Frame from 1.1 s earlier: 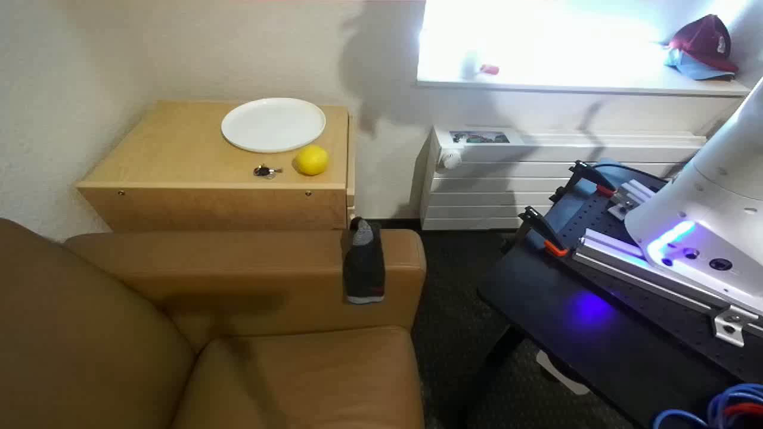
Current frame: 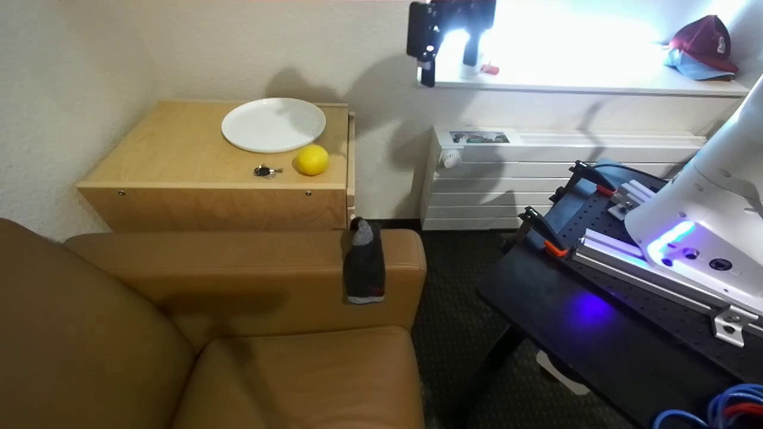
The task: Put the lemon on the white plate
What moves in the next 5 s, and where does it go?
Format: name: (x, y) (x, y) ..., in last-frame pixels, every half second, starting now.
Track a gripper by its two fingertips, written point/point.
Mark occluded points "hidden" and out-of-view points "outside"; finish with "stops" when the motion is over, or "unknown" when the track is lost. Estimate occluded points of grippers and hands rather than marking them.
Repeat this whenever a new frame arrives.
yellow lemon: (312, 161) (312, 161) (312, 161) (312, 161) (312, 161) (312, 161) (312, 161) (312, 161) (310, 158) (299, 123) (299, 111)
gripper: (466, 62)/(430, 82) (436, 77)/(395, 95) (390, 114)/(341, 118) (360, 124)/(311, 119) (349, 140)/(310, 127) (335, 153)/(302, 135) (328, 158)/(295, 140) (324, 166)/(293, 148) (320, 169)/(297, 157) (314, 136)/(286, 125) (310, 76)/(280, 62)

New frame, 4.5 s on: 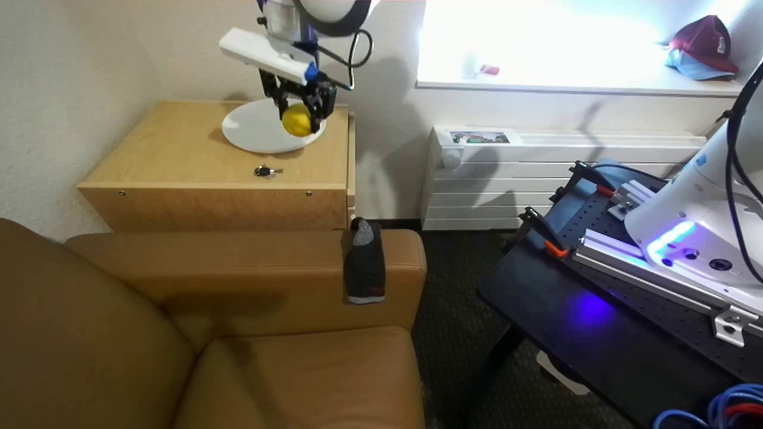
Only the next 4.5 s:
yellow lemon: (298, 120) (299, 111) (300, 101) (301, 104) (302, 109) (308, 107) (301, 105) (292, 108) (297, 115) (296, 116)
gripper: (313, 129)/(285, 118) (310, 76)/(280, 63) (311, 109)/(290, 94) (300, 107)/(289, 90) (301, 119)/(292, 102) (305, 116)/(304, 98) (304, 113)/(307, 96) (287, 118)/(289, 101) (297, 126)/(294, 107) (291, 117)/(283, 94)

